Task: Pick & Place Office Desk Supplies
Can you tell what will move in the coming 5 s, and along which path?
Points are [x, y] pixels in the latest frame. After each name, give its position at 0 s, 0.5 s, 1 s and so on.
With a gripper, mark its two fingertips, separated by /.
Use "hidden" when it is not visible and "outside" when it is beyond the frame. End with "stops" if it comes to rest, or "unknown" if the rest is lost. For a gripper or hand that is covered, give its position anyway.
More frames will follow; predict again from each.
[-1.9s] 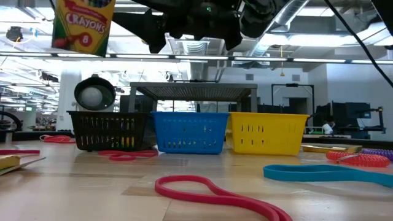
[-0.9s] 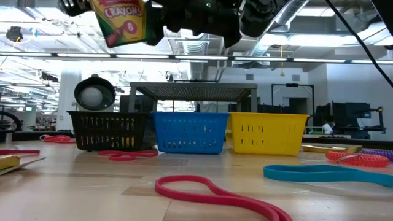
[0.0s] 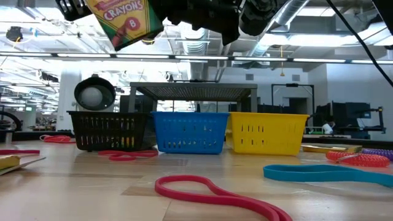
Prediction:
Crayola crayon box: [117, 9] [120, 12] [120, 14] [153, 23] [187, 43] [226, 79] [249, 101] [250, 103] stops
robot's left gripper: outside outside outside outside outside [103, 1]/outside [106, 5]/outside [108, 2]/outside stops
robot's right gripper: outside outside outside outside [185, 20]/[185, 21] [218, 75]/[217, 75] [236, 88]/[236, 88] [239, 86]/[238, 86] [245, 88]/[240, 89] [246, 66]/[239, 70] [246, 83]/[238, 85]

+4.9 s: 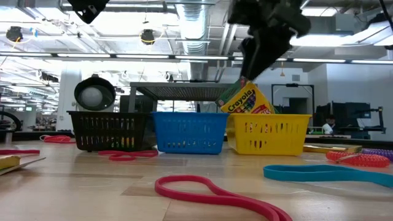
Crayola crayon box: [250, 106] [250, 106] [250, 106] [248, 105] [246, 94] [249, 76] [251, 76] [249, 93] [246, 108] [255, 118] [259, 141]
robot's right gripper: [249, 80]/[241, 82] [241, 91]/[234, 92] [245, 101]/[240, 102] [242, 101]/[242, 101] [239, 89]/[238, 89] [247, 62]/[246, 62] [249, 65]/[249, 65] [250, 82]/[250, 82] [244, 95]/[243, 95] [248, 91]/[244, 92] [263, 19]/[250, 35]

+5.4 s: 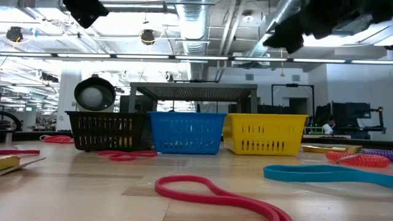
robot's left gripper: [109, 15]/[99, 1] [99, 52]/[91, 44] [128, 45]/[126, 44] [136, 48]/[139, 48] [138, 46]/[141, 47] [138, 49]/[140, 50] [118, 76]/[120, 76] [102, 88]/[105, 88] [101, 89]/[106, 90] [91, 96]/[96, 97] [83, 100]/[90, 100]
robot's right gripper: [274, 33]/[263, 45] [277, 60]/[271, 68] [253, 45]/[251, 49] [253, 59]/[252, 62] [261, 57]/[260, 60] [262, 60]/[262, 64] [270, 52]/[267, 61] [269, 70]/[265, 76] [261, 84]/[261, 85] stops

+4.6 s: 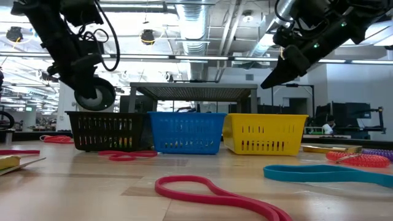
robot's left gripper: [89, 97]/[94, 98] [83, 100]/[90, 100] [75, 113]/[82, 115] [66, 125]/[74, 128] [60, 130]/[68, 134] [62, 132]/[71, 135] [58, 135]/[67, 137] [57, 138]/[65, 140] [59, 139]/[67, 140] [57, 140]/[65, 140] [66, 139]/[69, 139]
robot's right gripper: [260, 87]/[262, 88] [260, 84]/[261, 86] [260, 81]/[260, 84] [260, 80]/[260, 83] stops

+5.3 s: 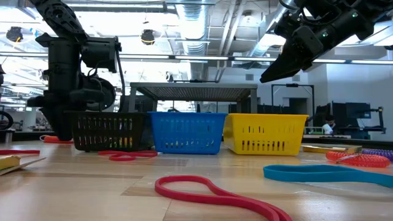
red rubber band: [66, 141] [66, 141] [69, 140] [72, 140] [75, 137] [79, 134] [93, 103] [100, 67] [124, 42] [149, 31] [165, 26]
robot's left gripper: [63, 140]/[68, 140] [62, 140]/[72, 140] [69, 140]/[80, 139] [66, 145]/[75, 145] [74, 142]/[74, 142] [74, 141]/[74, 141] [99, 96]/[100, 96] [107, 52]/[107, 51] [133, 17]/[133, 17] [160, 14]/[160, 13] outside
robot's right gripper: [261, 77]/[260, 81] [261, 77]/[260, 81] [261, 77]/[260, 81] [261, 77]/[260, 81] [261, 77]/[260, 81] [261, 77]/[260, 81] [261, 77]/[260, 81] [249, 51]/[245, 59] [212, 40]/[207, 51] [181, 21]/[176, 35] [172, 5]/[166, 21]

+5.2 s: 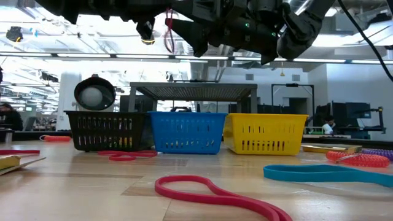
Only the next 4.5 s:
red rubber band: [171, 23] [174, 20] [179, 19] [178, 20] [179, 23] [186, 29] [192, 70] [192, 97] [190, 114] [187, 132]
robot's left gripper: [174, 2]/[174, 1] outside outside [179, 1]/outside [177, 4]/outside [164, 18]/[159, 5] [158, 17]/[153, 4] [158, 18]/[153, 5] [158, 19]/[153, 6] [157, 21]/[152, 9]
robot's right gripper: [172, 4]/[166, 20] [171, 7]/[167, 19] [169, 13]/[169, 14] [169, 13]/[169, 13] [172, 9]/[172, 9] [181, 15]/[181, 15] [181, 66]/[181, 66] [187, 80]/[187, 80] [179, 100]/[179, 100] [180, 122]/[180, 122]

